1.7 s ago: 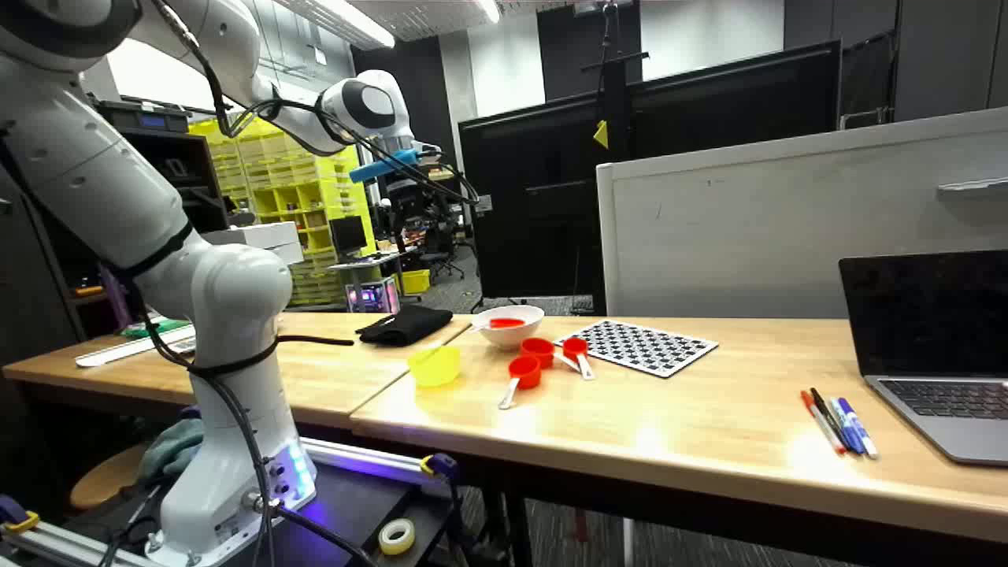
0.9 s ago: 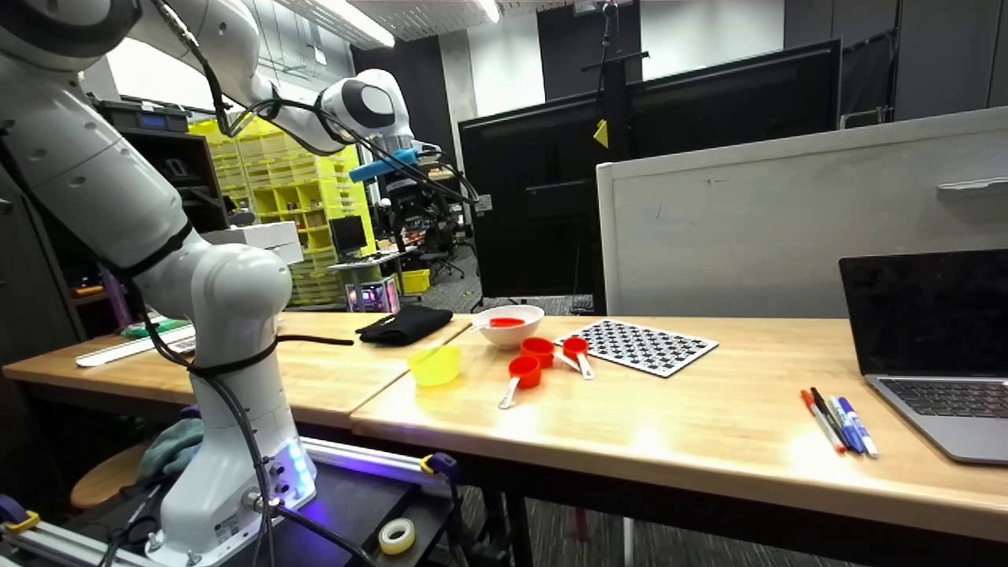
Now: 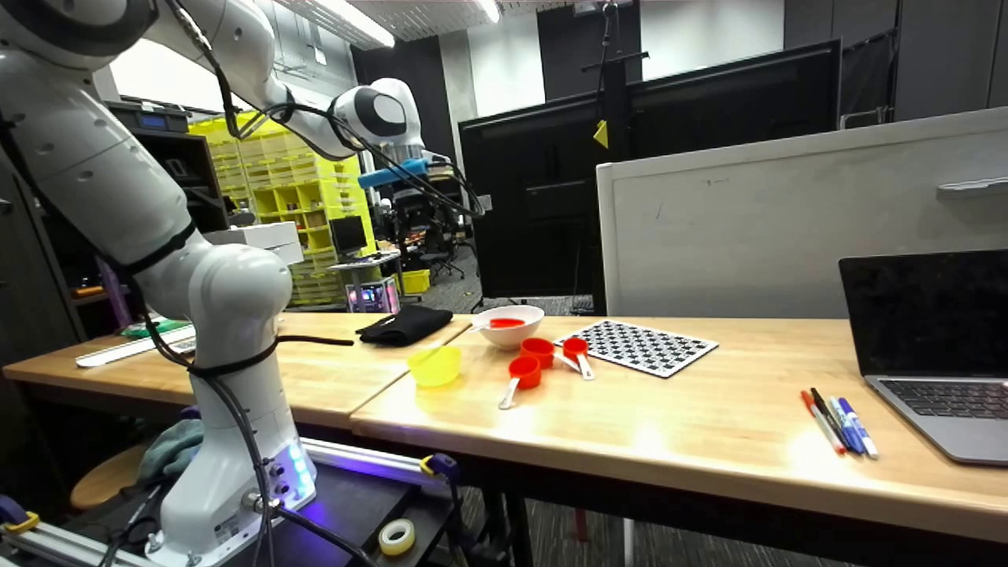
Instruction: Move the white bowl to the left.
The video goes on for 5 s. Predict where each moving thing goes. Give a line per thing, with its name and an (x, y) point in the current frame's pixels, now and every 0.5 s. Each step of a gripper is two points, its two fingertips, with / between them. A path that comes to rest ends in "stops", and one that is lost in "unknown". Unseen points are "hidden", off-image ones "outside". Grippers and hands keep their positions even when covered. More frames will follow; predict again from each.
gripper: (445, 252)/(408, 260) (460, 274)/(422, 277) (476, 284)/(439, 282) (498, 296)/(463, 292) (506, 303)/(471, 298) (499, 306)/(467, 303) (501, 314)/(471, 313) (493, 307)/(463, 308) (495, 304)/(464, 306) (503, 312)/(471, 314) (511, 317)/(480, 319)

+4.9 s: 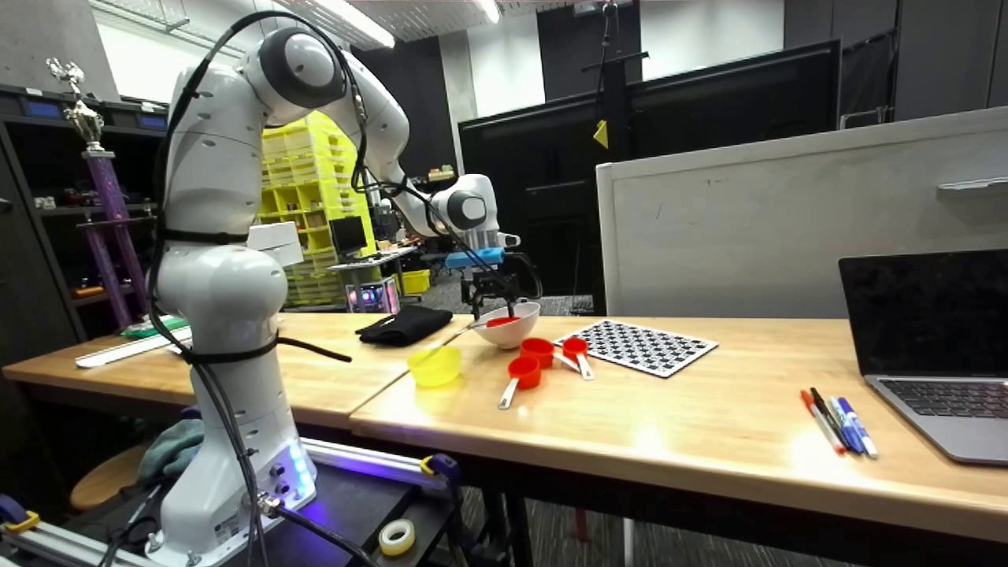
white bowl: (507, 326) (508, 327) (509, 328) (510, 328) (511, 328) (517, 324) (528, 316) (527, 312) (518, 311) (502, 305) (468, 296)
red measuring cup: (501, 328) (501, 328) (501, 328) (505, 328) (506, 327) (513, 322) (525, 318) (525, 317) (515, 316) (500, 308) (465, 299)
gripper: (510, 316)/(479, 319) (513, 317)/(481, 318) (514, 314)/(482, 315) (508, 315)/(477, 316) (507, 318)/(479, 318) (500, 319)/(489, 319) (500, 313)/(495, 313) (499, 304)/(497, 304) (489, 302)/(488, 302) (474, 294)/(473, 294) (440, 284)/(438, 284)

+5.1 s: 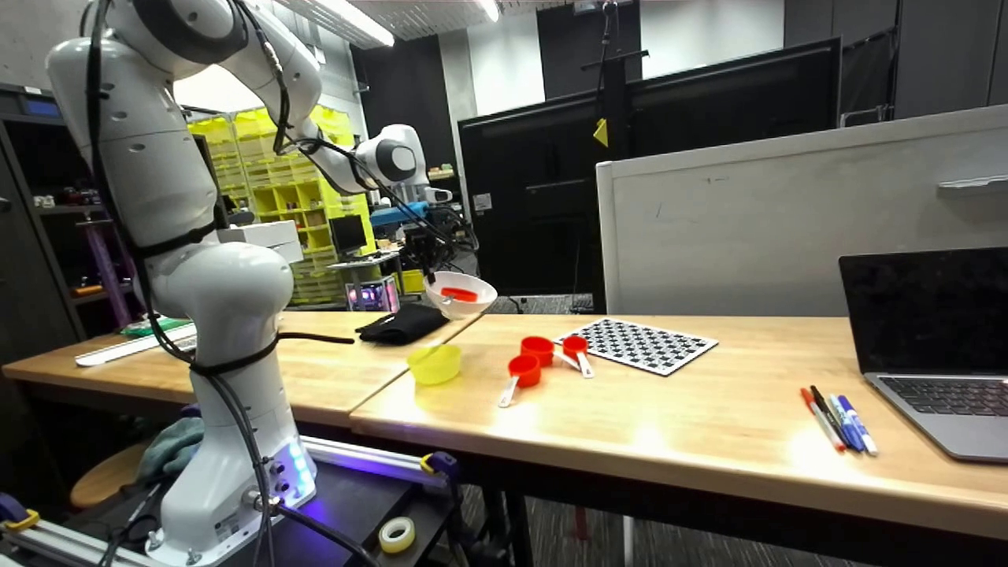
white bowl: (460, 294) (402, 311) (384, 319) (368, 327) (353, 335) (337, 341) stops
red measuring cup: (457, 298) (401, 314) (381, 323) (365, 332) (348, 340) (332, 345) stops
gripper: (434, 284)/(432, 284) (380, 299)/(379, 299) (344, 311)/(343, 312) (340, 317)/(339, 317) (328, 324)/(327, 324) (312, 331)/(311, 331) (315, 333)/(304, 334) (322, 328)/(300, 332) (330, 318)/(304, 321) (333, 301)/(307, 305) (337, 283)/(311, 288)

